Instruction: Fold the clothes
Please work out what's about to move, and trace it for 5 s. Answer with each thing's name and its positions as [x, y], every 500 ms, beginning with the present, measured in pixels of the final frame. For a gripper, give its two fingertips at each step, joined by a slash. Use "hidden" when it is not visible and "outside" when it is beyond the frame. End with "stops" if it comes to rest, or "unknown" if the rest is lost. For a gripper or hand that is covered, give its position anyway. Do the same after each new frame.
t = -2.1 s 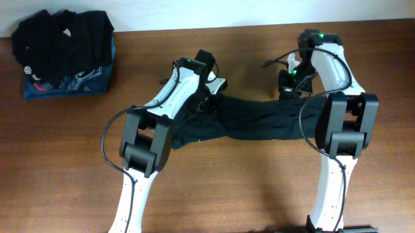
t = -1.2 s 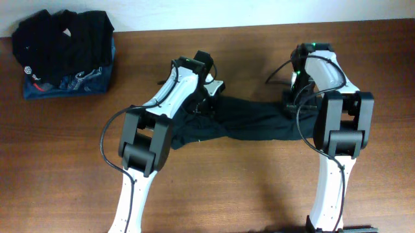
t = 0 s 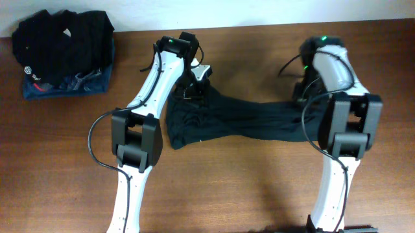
dark t-shirt with white logo: [241, 119] [241, 119] [241, 119] [240, 119] [240, 119] [240, 119] [240, 119] [242, 120] [242, 120] [235, 119] [229, 117]
robot's left gripper: [200, 106]/[208, 106] [194, 101]/[218, 103] [196, 102]/[220, 104] [196, 102]/[219, 104] [196, 102]/[220, 104] [196, 102]/[220, 105] [196, 102]/[220, 105] [196, 102]/[220, 105] [195, 101]/[219, 105] [194, 101]/[218, 105] [191, 102]/[215, 106]
robot's right gripper: [307, 113]/[309, 114] [323, 108]/[352, 120] [309, 116]/[333, 127] [310, 121]/[316, 124] [312, 116]/[330, 128] [318, 110]/[339, 119] [308, 111]/[319, 117] [312, 121]/[312, 121] [314, 120]/[314, 120] [294, 112]/[295, 112] [257, 112]/[270, 112]

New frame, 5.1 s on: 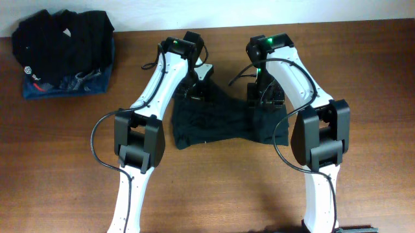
dark t-shirt with white logo: [228, 116] [228, 116] [228, 116] [227, 116] [227, 116] [227, 116] [227, 116] [227, 116] [222, 117] [215, 119] [211, 120]
robot's left gripper: [190, 102]/[215, 106] [188, 102]/[214, 107] [188, 103]/[214, 107] [188, 104]/[214, 108] [171, 104]/[198, 104] [162, 118]/[189, 116] [172, 117]/[196, 113] [180, 119]/[199, 110] [199, 124]/[203, 122] [193, 125]/[194, 125] [173, 124]/[174, 124]
robot's right gripper: [254, 112]/[269, 112] [266, 103]/[270, 103] [252, 121]/[253, 121] [235, 122]/[235, 122] [278, 84]/[304, 96] [286, 87]/[311, 99] [286, 88]/[312, 99] [286, 89]/[312, 99] [286, 89]/[312, 99] [287, 96]/[314, 106] [285, 103]/[311, 113]

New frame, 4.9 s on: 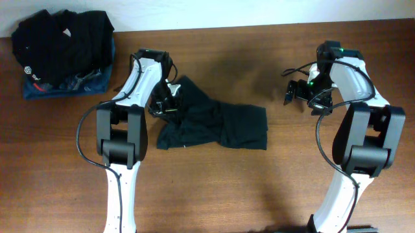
dark t-shirt with white logo: [210, 120] [215, 122] [224, 122] [235, 121] [241, 120] stops
robot's left gripper: [175, 124]/[176, 124] [181, 118]/[182, 118] [217, 126]/[218, 127] [226, 119]/[227, 120] [247, 119]/[248, 120] [245, 115]/[258, 121] [229, 110]/[257, 124] [165, 87]/[196, 90] [189, 111]/[208, 115] [196, 111]/[214, 115] [200, 111]/[211, 113]
robot's right gripper: [285, 103]/[311, 113] [285, 103]/[311, 113] [284, 106]/[310, 116] [281, 108]/[306, 118] [280, 108]/[305, 119] [281, 108]/[305, 119] [281, 108]/[305, 119] [275, 110]/[293, 120] [255, 114]/[271, 114] [245, 118]/[258, 117] [245, 116]/[249, 116]

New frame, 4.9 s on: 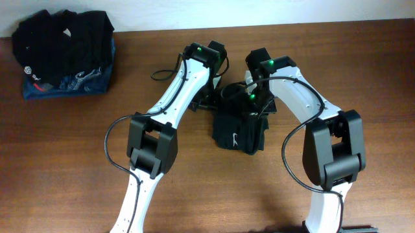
robot's left gripper: [197, 111]/[214, 114] [220, 117]/[225, 118] [222, 117]/[228, 119] [220, 126]/[227, 128] [219, 126]/[226, 128] [219, 126]/[226, 128] [219, 126]/[226, 128] [217, 127]/[224, 129] [210, 122]/[219, 124] [220, 124]/[229, 127] [229, 131]/[232, 132]
robot's right gripper: [245, 118]/[250, 118] [251, 112]/[252, 112] [253, 111]/[254, 111] [273, 96]/[276, 97] [270, 106]/[278, 108] [254, 114]/[264, 115] [267, 119]/[267, 119] [289, 118]/[293, 119] [284, 113]/[309, 120] [262, 103]/[276, 107] [269, 93]/[279, 97]

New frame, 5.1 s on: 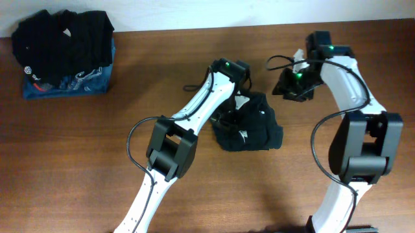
dark t-shirt with white logo: [247, 122] [247, 122] [248, 123] [247, 126] [244, 130] [244, 131] [244, 131] [246, 129] [249, 127] [253, 124] [254, 123]
robot's left gripper: [230, 135]/[230, 135] [224, 146]/[224, 146] [237, 117]/[237, 117] [230, 148]/[230, 148] [224, 154]/[224, 154] [224, 130]/[224, 130] [228, 135]/[228, 135] [223, 145]/[224, 145] [218, 151]/[219, 151] [211, 148]/[211, 148] [214, 117]/[235, 126]
robot's right gripper: [274, 93]/[284, 97] [280, 92]/[289, 96] [280, 91]/[289, 96] [280, 91]/[289, 96] [280, 91]/[289, 96] [245, 97]/[250, 98] [239, 105]/[244, 106] [244, 108]/[249, 110] [254, 103]/[260, 105] [263, 99]/[279, 104] [272, 87]/[300, 93]

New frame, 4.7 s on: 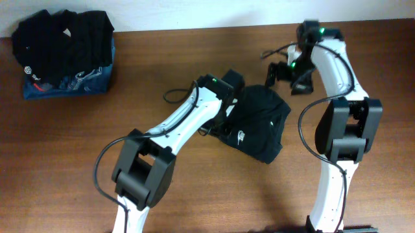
dark t-shirt with white logo: [254, 123] [254, 123] [254, 123] [254, 123] [256, 124] [270, 134] [243, 111] [188, 77] [134, 47] [93, 40] [63, 37]
robot's left gripper: [216, 134]/[217, 135] [217, 105]/[243, 119] [211, 92]/[233, 102] [223, 104]/[241, 113] [235, 117]/[252, 124] [248, 132]/[249, 132] [225, 105]/[225, 105] [175, 69]/[175, 69] [119, 33]/[119, 33] [74, 22]/[75, 22] [23, 16]/[24, 16]
robot's right gripper: [266, 85]/[292, 92] [279, 89]/[307, 96] [296, 87]/[322, 97] [309, 86]/[335, 99] [309, 86]/[335, 98] [309, 86]/[335, 98] [309, 87]/[334, 99] [303, 95]/[326, 108] [293, 95]/[317, 107] [292, 96]/[316, 107] [292, 99]/[317, 110]

